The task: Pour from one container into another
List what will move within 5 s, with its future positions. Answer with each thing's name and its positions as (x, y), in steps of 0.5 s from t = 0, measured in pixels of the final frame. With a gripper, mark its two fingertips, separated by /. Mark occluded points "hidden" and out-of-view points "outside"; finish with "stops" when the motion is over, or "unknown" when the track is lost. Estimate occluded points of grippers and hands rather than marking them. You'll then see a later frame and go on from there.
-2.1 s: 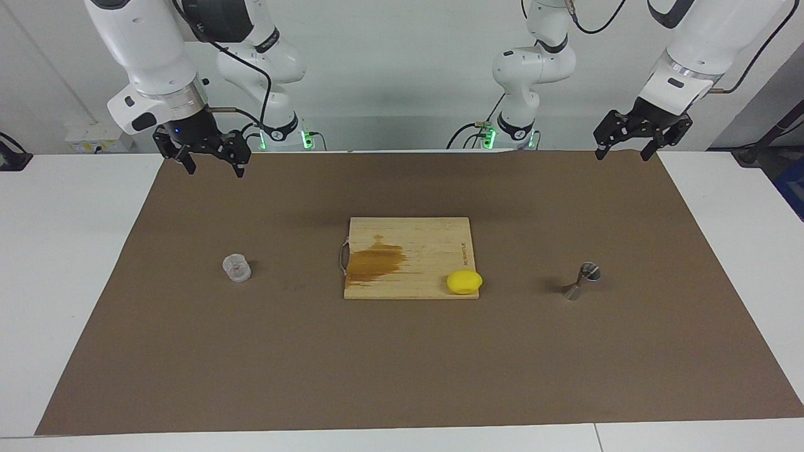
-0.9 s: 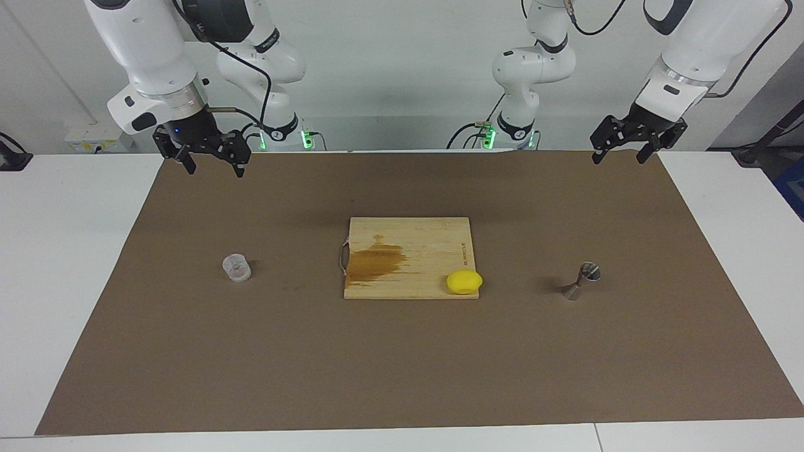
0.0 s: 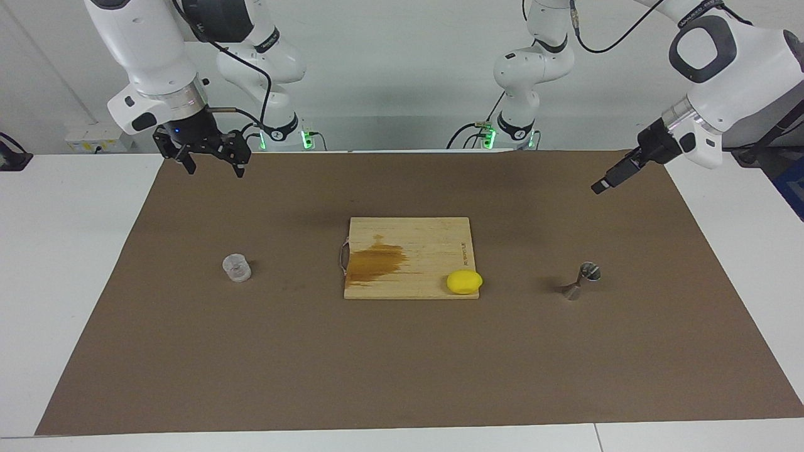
metal jigger: (582, 281) (582, 281) (582, 281) (582, 281) (582, 281) (582, 281) (581, 281) (576, 281) (527, 276) (467, 261) (402, 245)
robot's left gripper: (597, 189)/(610, 175) (629, 227)/(606, 203) (646, 246)/(608, 226) (626, 256)/(590, 237) (613, 270)/(579, 253) (611, 280)/(579, 265) (608, 281)/(580, 269) (600, 281)/(580, 272) (550, 276)/(531, 263) (460, 254)/(443, 239) (409, 244)/(396, 228)

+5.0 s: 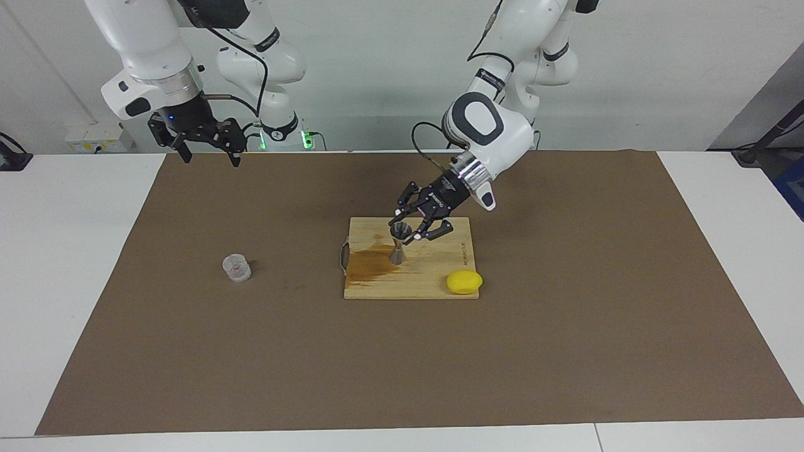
metal jigger: (398, 244) (368, 245) (372, 249) stops
robot's left gripper: (406, 244)/(393, 228) (373, 246)/(362, 230) (374, 251)/(363, 235) (375, 253)/(365, 238) (381, 257)/(366, 233) (380, 254)/(364, 227) (411, 244)/(391, 221) (530, 282)/(503, 265) (619, 290)/(593, 272) (618, 252)/(628, 231) (614, 197)/(650, 189)
robot's right gripper: (190, 159)/(235, 163) (185, 175)/(225, 181) (179, 208)/(210, 224) (183, 228)/(198, 255) (197, 244)/(197, 277) (205, 251)/(201, 284) (223, 254)/(218, 285) (234, 252)/(230, 281) (243, 254)/(237, 283) (244, 261)/(240, 277) (244, 257)/(239, 274)

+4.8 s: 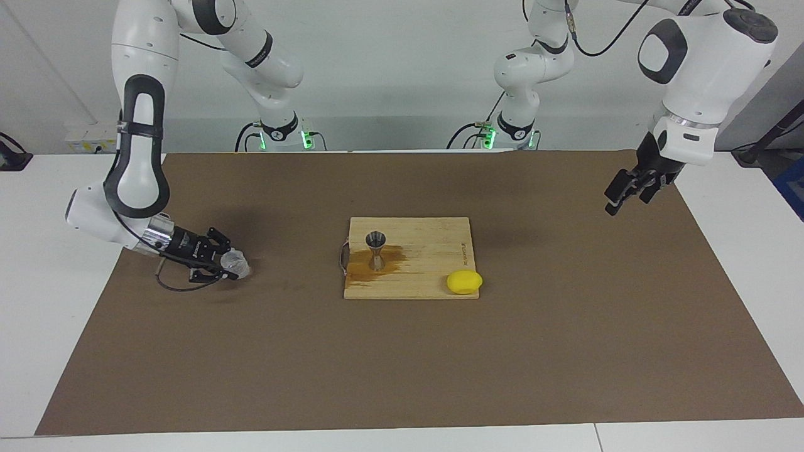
small clear cup: (235, 264) (260, 251) (285, 245) (315, 236) (344, 230) (345, 233) (350, 236) (355, 236) (357, 235) (360, 235) (364, 233)
robot's left gripper: (613, 216)/(642, 203) (610, 177)/(648, 173) (616, 156)/(655, 153) (610, 154)/(650, 152) (603, 152)/(645, 153) (605, 153)/(647, 153) (605, 153)/(646, 153) (603, 152)/(645, 153) (600, 147)/(641, 147) stops
robot's right gripper: (242, 260)/(237, 277) (264, 248)/(259, 265) (295, 240)/(291, 258) (321, 232)/(319, 250) (339, 230)/(338, 246) (343, 231)/(345, 246) (346, 233)/(351, 248) (350, 235)/(358, 248) (351, 235)/(359, 248) (360, 231)/(365, 245) (361, 230)/(363, 246)

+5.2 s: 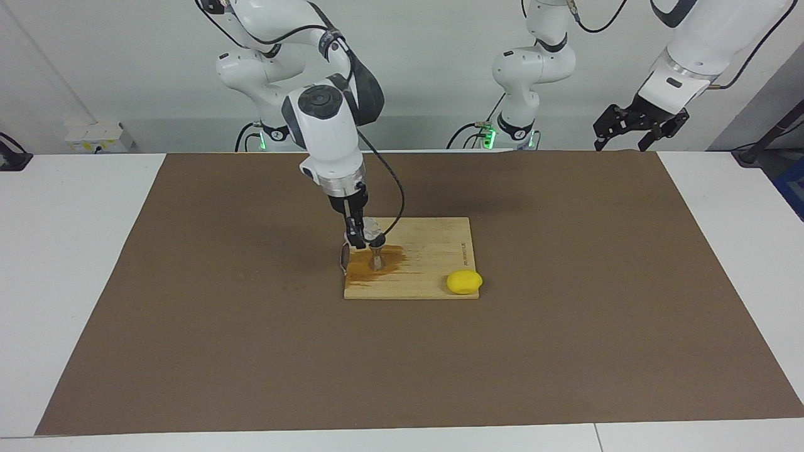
small clear cup: (367, 232) (333, 249) (309, 254) (277, 260) (253, 261) (231, 262) stops
robot's right gripper: (358, 233)/(358, 249) (337, 244)/(332, 262) (309, 252)/(302, 270) (279, 256)/(272, 273) (253, 254)/(249, 270) (237, 258)/(233, 274) (234, 251)/(227, 279) (212, 239)/(210, 267) (219, 245)/(248, 255) (211, 227)/(251, 232) (189, 180)/(236, 186)

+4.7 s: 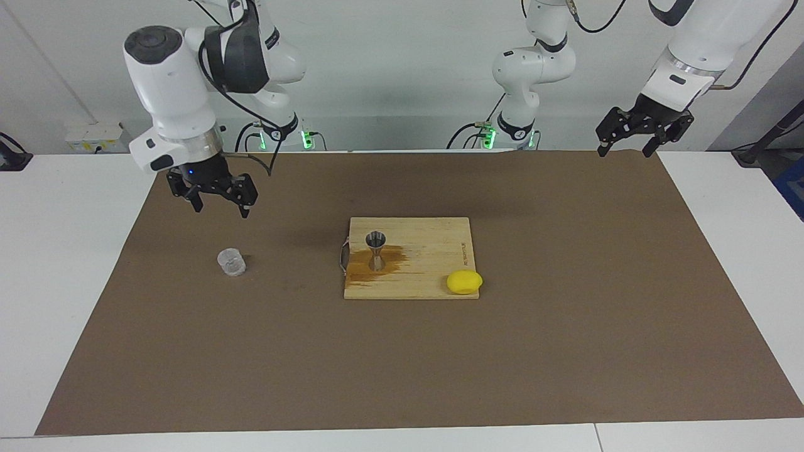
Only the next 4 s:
robot's right gripper: (196, 201)/(240, 207) (196, 174)/(241, 180) (199, 175)/(244, 180) (200, 167)/(245, 172) (198, 164)/(244, 168) (194, 161)/(241, 165) stops

